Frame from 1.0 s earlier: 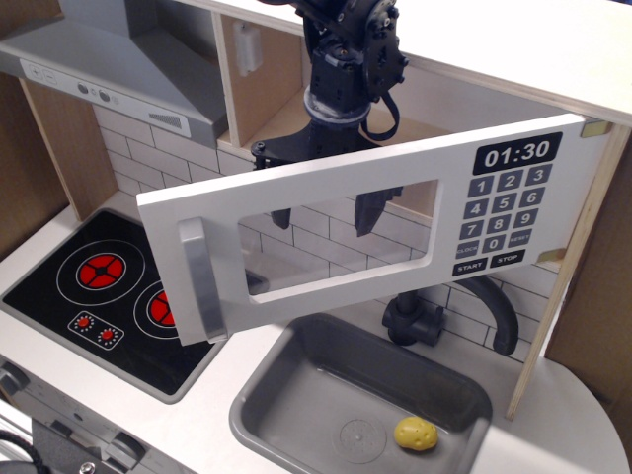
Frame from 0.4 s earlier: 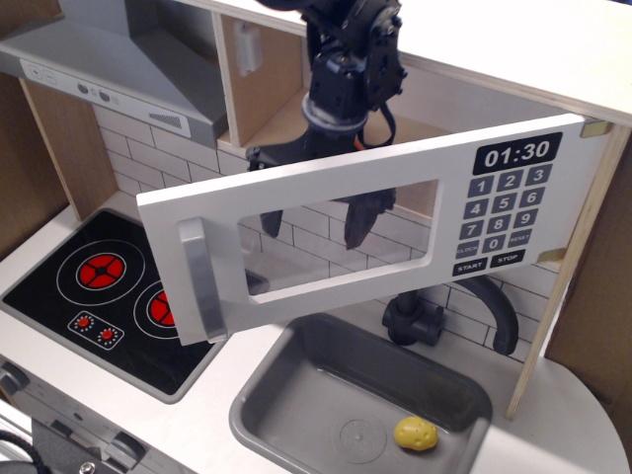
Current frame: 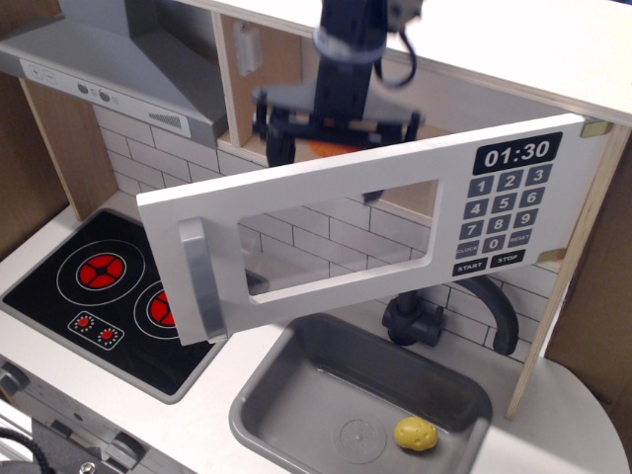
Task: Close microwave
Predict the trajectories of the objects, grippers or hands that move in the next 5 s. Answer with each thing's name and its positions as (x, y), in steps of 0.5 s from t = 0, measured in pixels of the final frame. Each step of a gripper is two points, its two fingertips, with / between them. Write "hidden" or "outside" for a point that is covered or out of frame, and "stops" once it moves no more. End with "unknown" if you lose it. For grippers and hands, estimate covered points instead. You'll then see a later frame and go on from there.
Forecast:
white microwave door: (375, 225) (375, 225) (374, 221) (372, 210) (373, 198) (375, 187) (376, 176) (379, 168) (381, 161) (398, 137) (404, 131)
black robot gripper: (280, 184)/(369, 201) (289, 112)/(387, 129) (290, 108)/(383, 136) (276, 117)/(362, 152) (280, 156)/(365, 190) (288, 203)/(375, 233) (296, 250)/(384, 276) (295, 256)/(379, 275) (288, 234)/(363, 244) (299, 193)/(372, 202) (303, 184)/(375, 192)

